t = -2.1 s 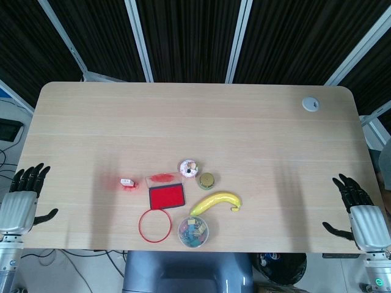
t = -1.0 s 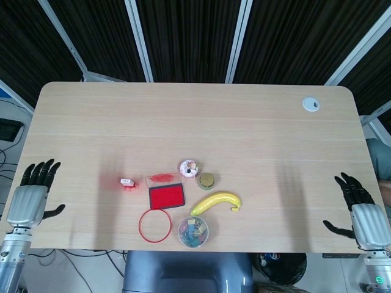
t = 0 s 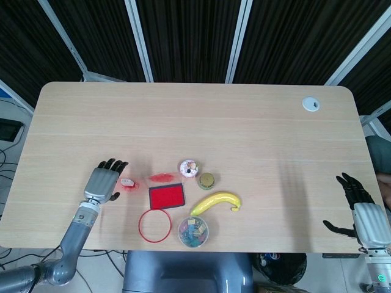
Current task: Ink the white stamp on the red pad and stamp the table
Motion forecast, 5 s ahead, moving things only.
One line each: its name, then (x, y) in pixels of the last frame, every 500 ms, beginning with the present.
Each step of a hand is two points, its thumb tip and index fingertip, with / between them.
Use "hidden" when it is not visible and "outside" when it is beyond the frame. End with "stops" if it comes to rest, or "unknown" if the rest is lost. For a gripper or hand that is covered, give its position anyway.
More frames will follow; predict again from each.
white stamp: (127, 183) (127, 183) (127, 183) (127, 183) (129, 182) (140, 186) (154, 190) (160, 192) (163, 193) stops
left robot hand: (119, 193)/(127, 163) (128, 193)/(135, 171) (130, 191)/(135, 178) (129, 189)/(132, 180) (130, 187)/(132, 179) (142, 190)/(145, 183) (155, 194)/(159, 186) (161, 196)/(165, 187) (163, 197)/(169, 189) stops

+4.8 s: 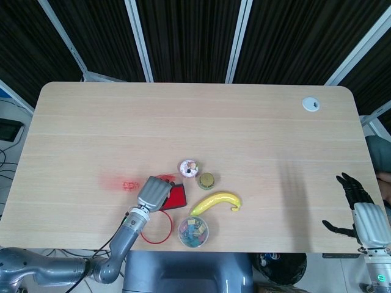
white stamp: (165, 194) (166, 196) (166, 196) (165, 194) (158, 187) (130, 177) (124, 181) (126, 183) stops
left robot hand: (165, 198)/(170, 190) (166, 199)/(171, 191) (166, 200)/(172, 192) (166, 198)/(171, 189) (159, 191)/(164, 184) (131, 181)/(134, 174) (125, 185)/(128, 177) (128, 188)/(131, 180) stops

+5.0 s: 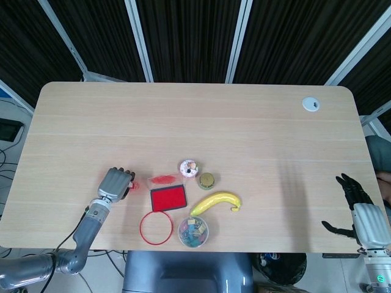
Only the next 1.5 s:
left robot hand: (128, 189)/(132, 180) (125, 190)/(134, 168) (97, 192)/(102, 154) (65, 207)/(60, 165)

